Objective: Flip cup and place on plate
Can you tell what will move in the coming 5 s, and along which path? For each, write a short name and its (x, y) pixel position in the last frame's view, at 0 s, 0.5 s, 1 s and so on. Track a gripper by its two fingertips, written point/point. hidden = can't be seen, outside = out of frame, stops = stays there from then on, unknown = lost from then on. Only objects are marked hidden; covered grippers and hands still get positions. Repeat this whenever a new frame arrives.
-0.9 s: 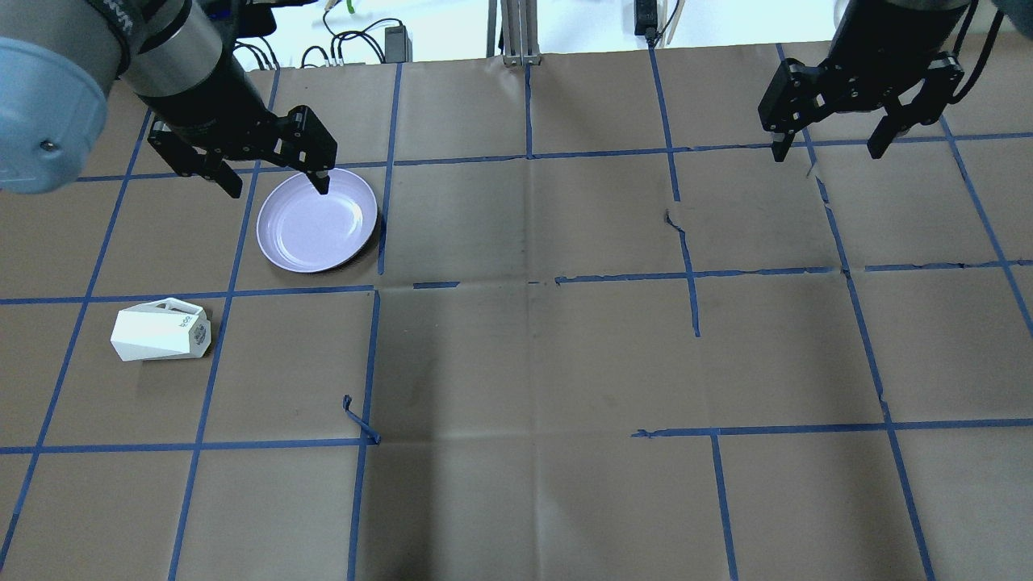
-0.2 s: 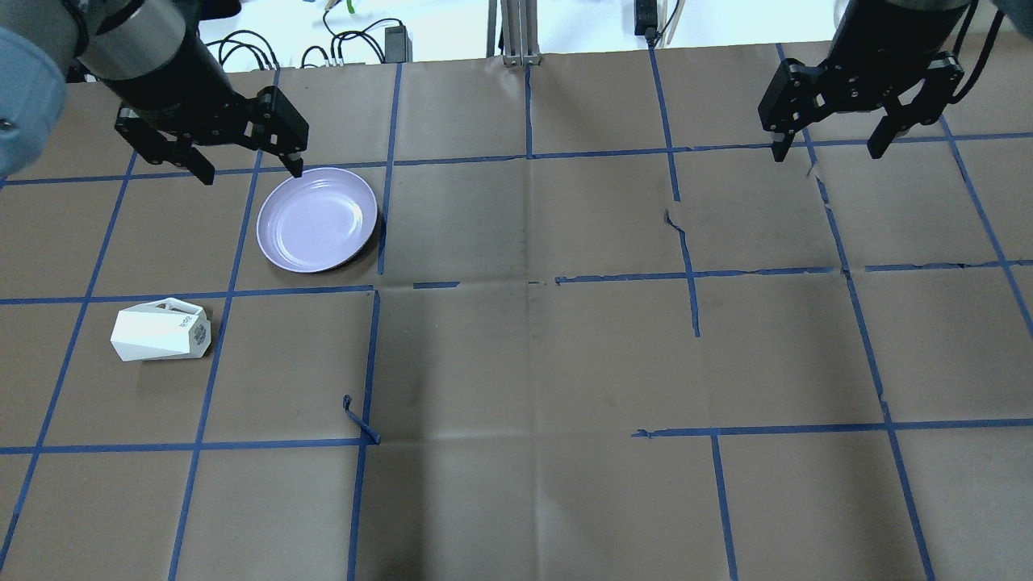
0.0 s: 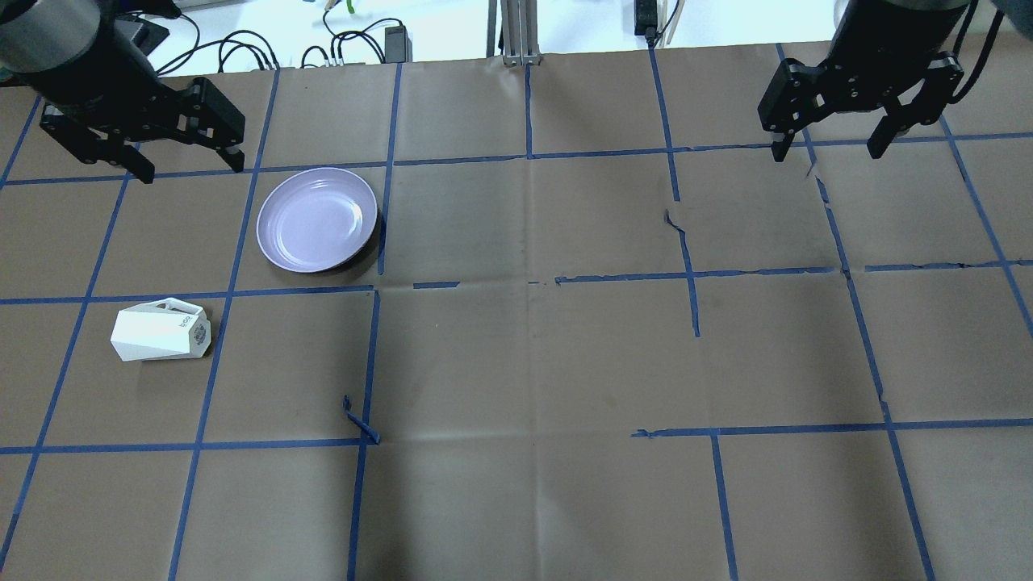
white faceted cup: (160, 331) (160, 331) (160, 331) (160, 331) (160, 331) (160, 331) (160, 331) (160, 331) (160, 330) (164, 325) (149, 310)
robot's left gripper: (159, 175)/(242, 165) (12, 208)/(90, 208) outside outside outside (10, 342)/(13, 341) (73, 327)/(70, 320) (113, 328)/(103, 317) (143, 320)/(128, 306) (154, 312)/(145, 304) (141, 298)/(141, 297)

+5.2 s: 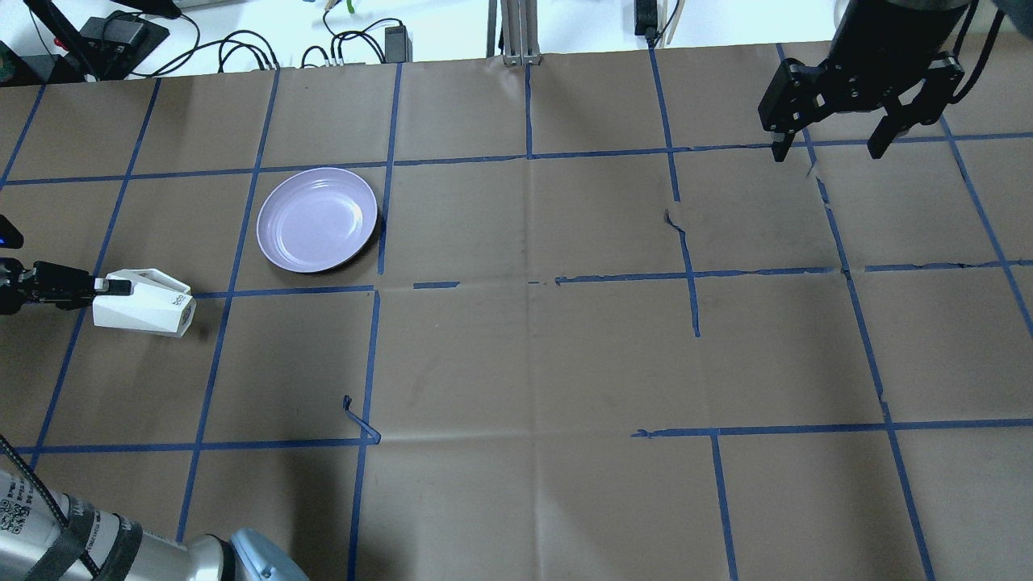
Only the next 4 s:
white faceted cup: (144, 305) (163, 254) (223, 219) (263, 213) (298, 212) stops
robot's left gripper: (132, 288)/(132, 287) (150, 236)/(150, 236) (245, 194)/(246, 193) (305, 180)/(308, 181) (329, 190)/(331, 191) (328, 210)/(331, 211) (314, 206)/(343, 215) (283, 184)/(340, 196) (272, 155)/(344, 155)

